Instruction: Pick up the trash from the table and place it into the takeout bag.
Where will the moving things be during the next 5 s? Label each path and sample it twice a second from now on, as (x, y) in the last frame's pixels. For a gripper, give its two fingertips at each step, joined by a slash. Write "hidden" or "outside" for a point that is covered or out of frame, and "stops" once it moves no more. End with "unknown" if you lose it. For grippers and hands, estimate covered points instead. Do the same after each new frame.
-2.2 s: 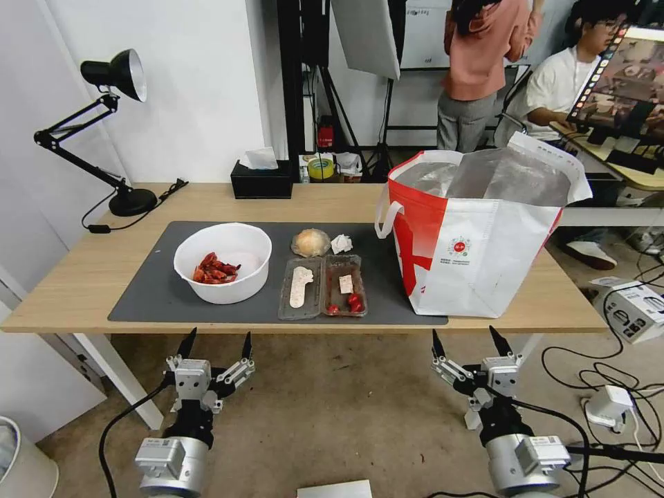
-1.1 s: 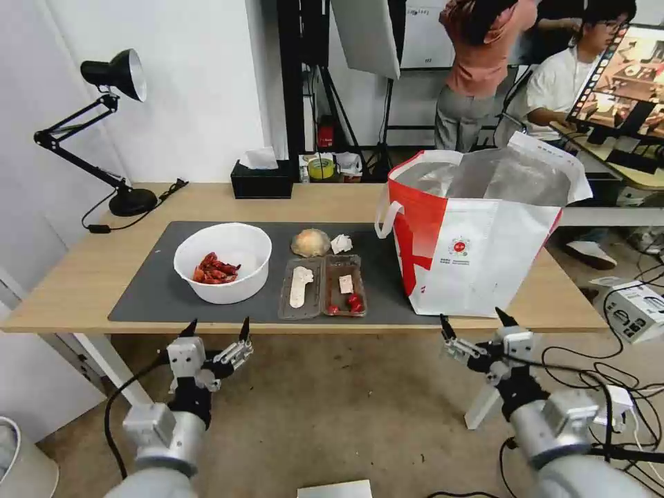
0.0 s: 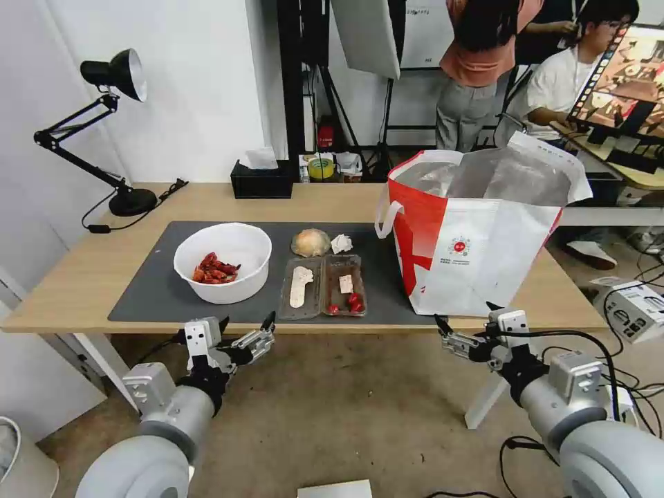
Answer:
robot's left gripper: (225, 320)/(273, 313) (262, 326)/(295, 304) (286, 323)/(308, 291) (299, 326)/(319, 294) (308, 328)/(327, 295) (313, 325)/(332, 292) (313, 324)/(332, 292) (309, 322)/(328, 289) (307, 320)/(325, 287) (305, 308)/(322, 275) (301, 296)/(318, 263)
robot's right gripper: (489, 306)/(437, 318) (489, 308)/(437, 319) (489, 311)/(438, 321) (485, 316)/(435, 325) (484, 320)/(434, 328) (483, 326)/(434, 332) (483, 328)/(434, 334) (481, 328)/(433, 335) (480, 331)/(431, 338) stops

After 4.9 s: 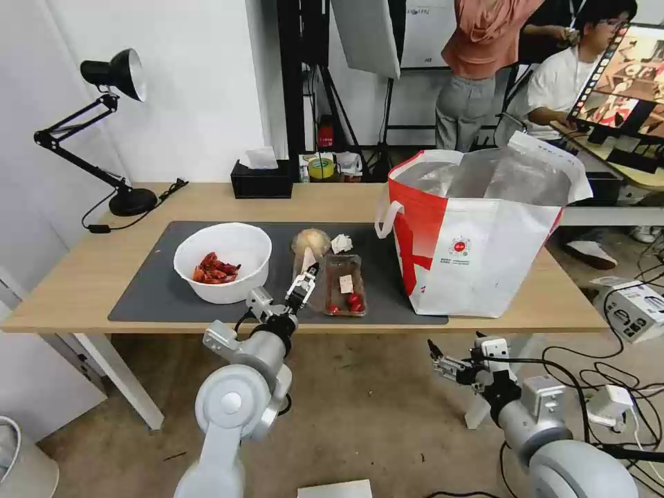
clear plastic clamshell box: (330, 282) (337, 281) (342, 282) stops
robot's left gripper: (301, 297)/(318, 264) (308, 289)/(325, 256) (319, 283)/(337, 251) (312, 276)/(336, 249) (305, 256)/(331, 261) (337, 269)/(341, 272) (350, 281)/(350, 281) (348, 290)/(348, 291) (344, 293)/(344, 293) stops
robot's right gripper: (478, 335)/(430, 343) (480, 334)/(431, 342) (483, 334)/(434, 342) (484, 334)/(434, 342) (482, 315)/(432, 317) (479, 312)/(432, 308) (447, 297)/(417, 280) (410, 280)/(388, 257) (393, 271)/(369, 248) (381, 279)/(354, 257) (372, 278)/(345, 258)

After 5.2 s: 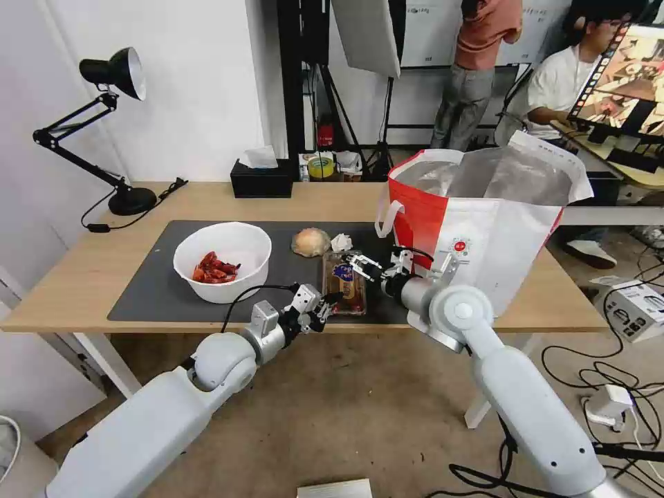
clear plastic clamshell box: (343, 283) (343, 283) (343, 282) (342, 282) (339, 284) (339, 284) (338, 280) (349, 249) (379, 183) (429, 137) (490, 130)
robot's left gripper: (342, 294)/(342, 294) (342, 295)/(342, 295) (343, 297)/(344, 297) (343, 297)/(343, 297) (343, 297)/(343, 297) (339, 295)/(339, 296) (317, 293)/(317, 293) (292, 291)/(308, 300) (255, 292)/(293, 307) (236, 294)/(278, 308) (237, 294)/(279, 306)
robot's right gripper: (370, 278)/(342, 258) (364, 279)/(336, 260) (358, 281)/(330, 264) (352, 283)/(324, 268) (347, 283)/(334, 276) (343, 279)/(342, 279) (345, 271)/(345, 271) (342, 259)/(342, 259) (357, 204)/(357, 204) (454, 103)/(454, 103) (502, 116)/(502, 116)

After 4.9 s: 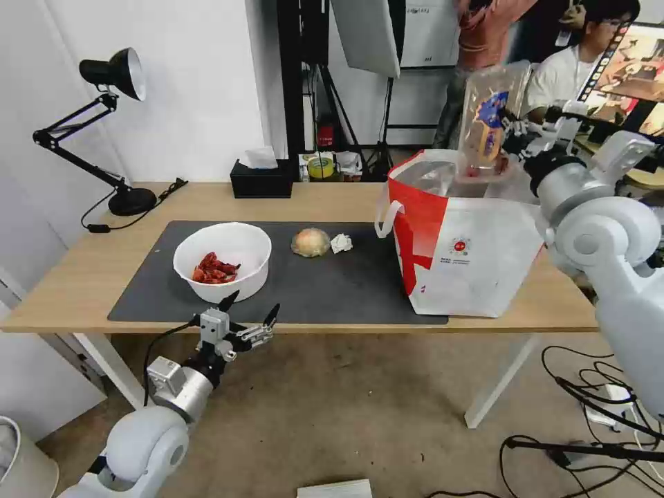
clear plastic clamshell box: (493, 123) (480, 157) (467, 170) hidden hidden hidden hidden hidden hidden hidden hidden
robot's left gripper: (237, 293)/(279, 306) (242, 294)/(284, 307) (246, 299)/(287, 312) (246, 298)/(288, 312) (242, 295)/(284, 309) (237, 293)/(279, 306) (231, 293)/(273, 305) (215, 304)/(257, 313) (201, 316)/(244, 324) (198, 324)/(242, 331) (193, 328)/(237, 335)
robot's right gripper: (503, 111)/(503, 111) (490, 142)/(490, 141) (475, 159)/(475, 159) (481, 169)/(467, 166) (492, 166)/(455, 158) (463, 154)/(420, 154) (427, 210)/(385, 224) (428, 274)/(385, 284) (434, 300)/(390, 306) (430, 319)/(388, 327) (429, 321)/(387, 330)

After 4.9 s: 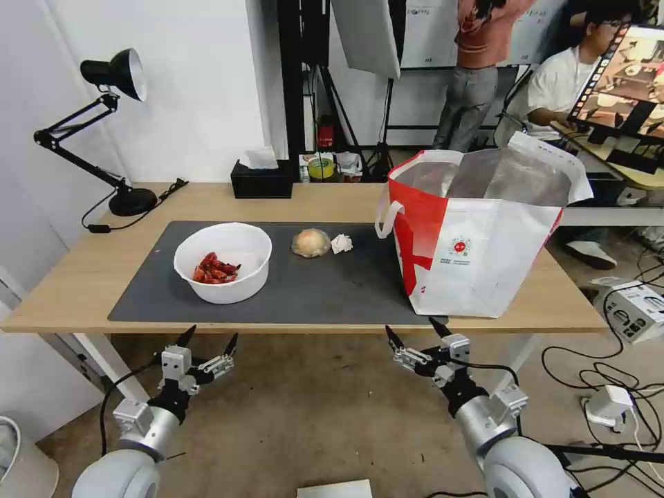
robot's right gripper: (429, 321)/(387, 330) (429, 319)/(388, 328) (424, 314)/(383, 324) (386, 297)/(348, 311) (370, 273)/(332, 284) (369, 251)/(330, 256) (372, 238)/(334, 242) (371, 238)/(334, 243) (369, 240)/(333, 245) stops

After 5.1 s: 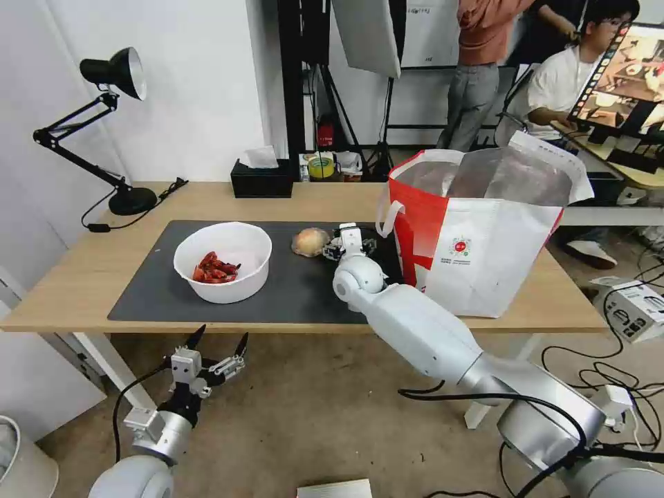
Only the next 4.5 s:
crumpled white tissue: (341, 244) hidden hidden hidden hidden (333, 219) (376, 162) (421, 118) (472, 126) (489, 138)
robot's left gripper: (203, 328)/(247, 335) (205, 329)/(249, 336) (206, 331)/(250, 338) (205, 330)/(249, 337) (203, 327)/(248, 333) (205, 329)/(251, 336) (207, 335)/(252, 342) (207, 334)/(253, 342) (211, 334)/(256, 342) (219, 334)/(264, 342)
robot's right gripper: (366, 239)/(331, 243) (371, 240)/(335, 245) (362, 242)/(343, 244) (350, 246)/(350, 246) (343, 239)/(342, 239) (331, 227)/(331, 227) (350, 174)/(349, 174) (411, 125)/(411, 125) (467, 136)/(467, 136) (486, 149)/(485, 148)

